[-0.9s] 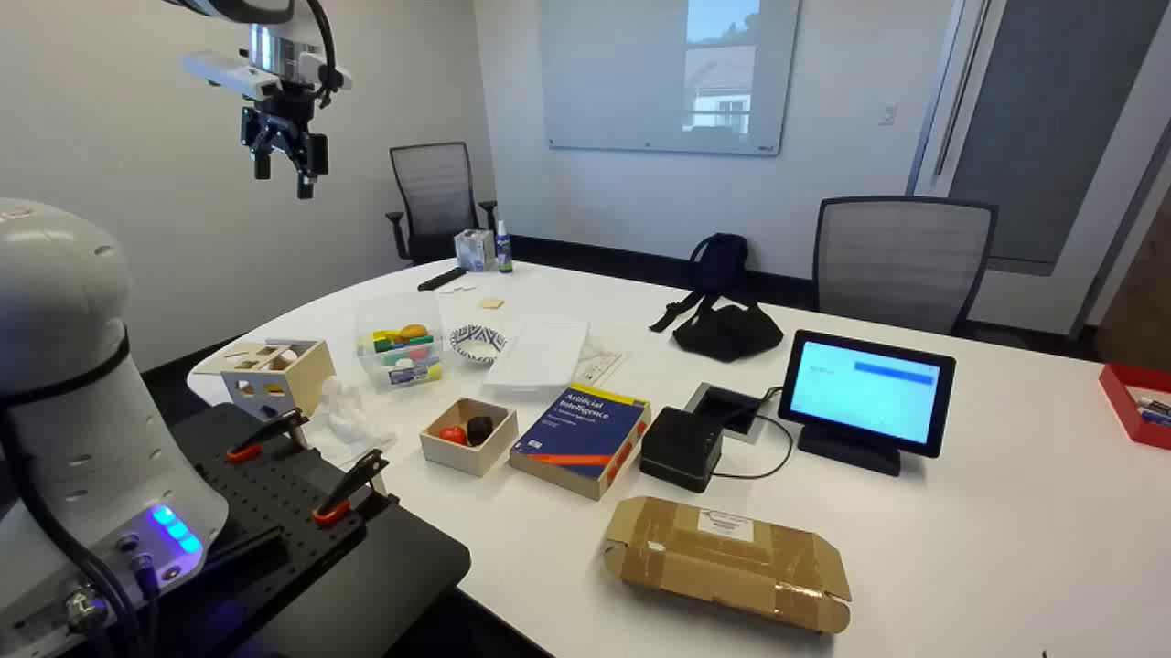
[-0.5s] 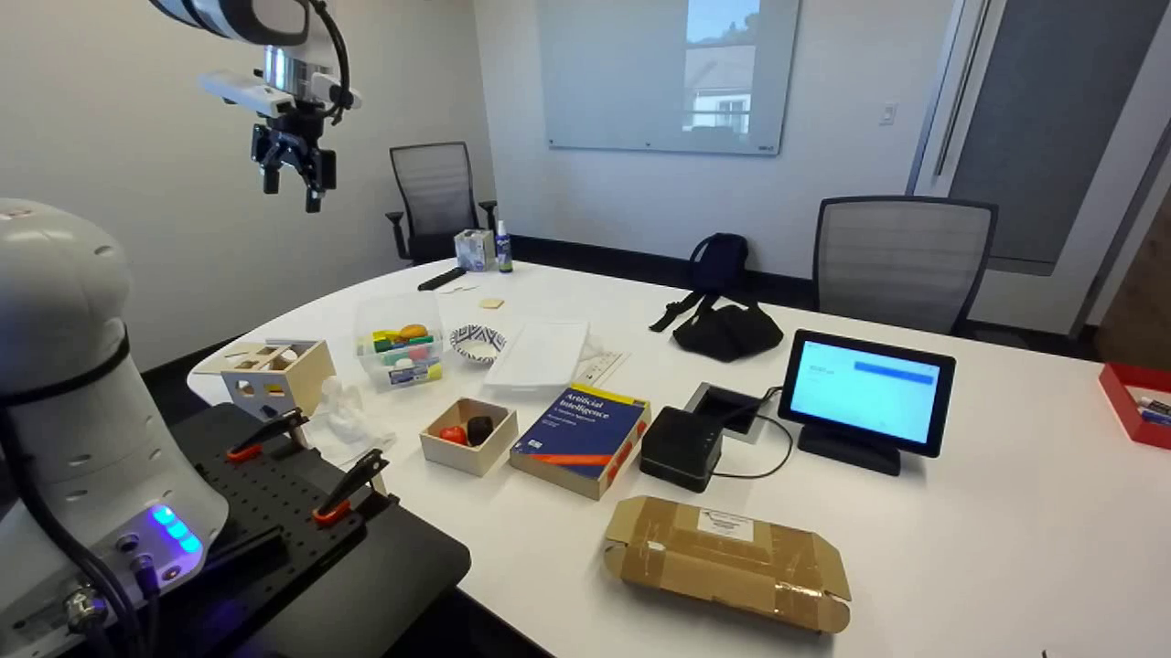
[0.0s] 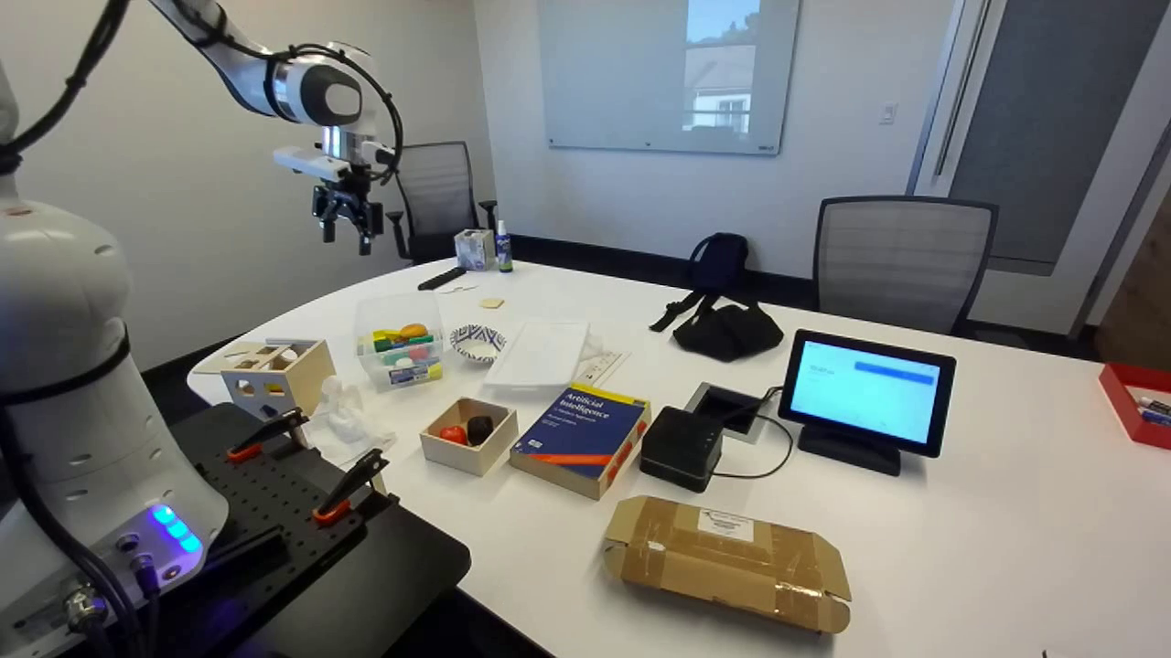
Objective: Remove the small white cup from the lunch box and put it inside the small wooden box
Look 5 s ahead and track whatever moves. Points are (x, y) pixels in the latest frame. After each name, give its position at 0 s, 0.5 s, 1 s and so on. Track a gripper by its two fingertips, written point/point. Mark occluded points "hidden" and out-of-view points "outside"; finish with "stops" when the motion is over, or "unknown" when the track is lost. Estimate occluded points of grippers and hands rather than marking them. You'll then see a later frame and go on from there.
small white cup: (404, 366) (404, 366) (404, 366) (404, 366) (404, 366) (404, 366) (405, 365) (407, 364) (409, 361) (416, 338) (423, 315)
gripper: (365, 255)/(331, 243) (400, 299)/(371, 289) (409, 328)/(382, 318) (406, 343)/(379, 333) (403, 354)/(376, 344) (407, 362)/(381, 353) (412, 366)/(387, 359) (408, 372)/(394, 368) (407, 367)/(396, 364) (400, 328)/(389, 325) (412, 290)/(405, 287)

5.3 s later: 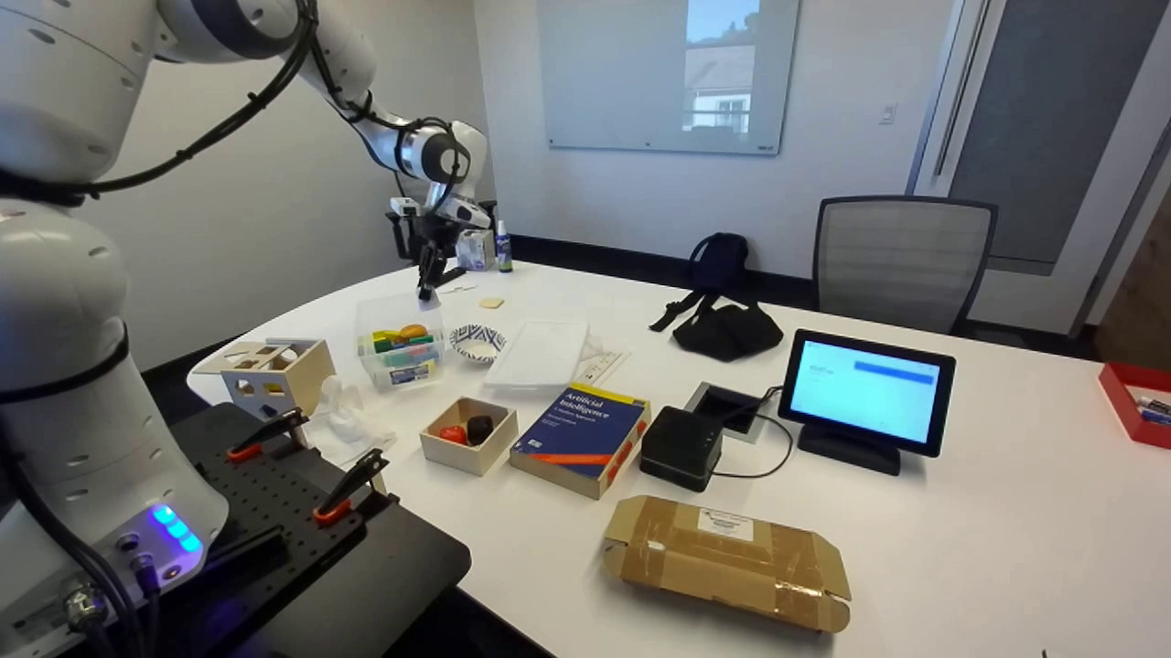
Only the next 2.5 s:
small white cup: (428, 300) (427, 358) (434, 385) (442, 398) (455, 400) (467, 411)
gripper: (424, 300)/(421, 295) (423, 356)/(426, 349) (420, 410)/(426, 401) (436, 401)/(441, 391) (446, 396)/(451, 385) (447, 395)/(455, 372)

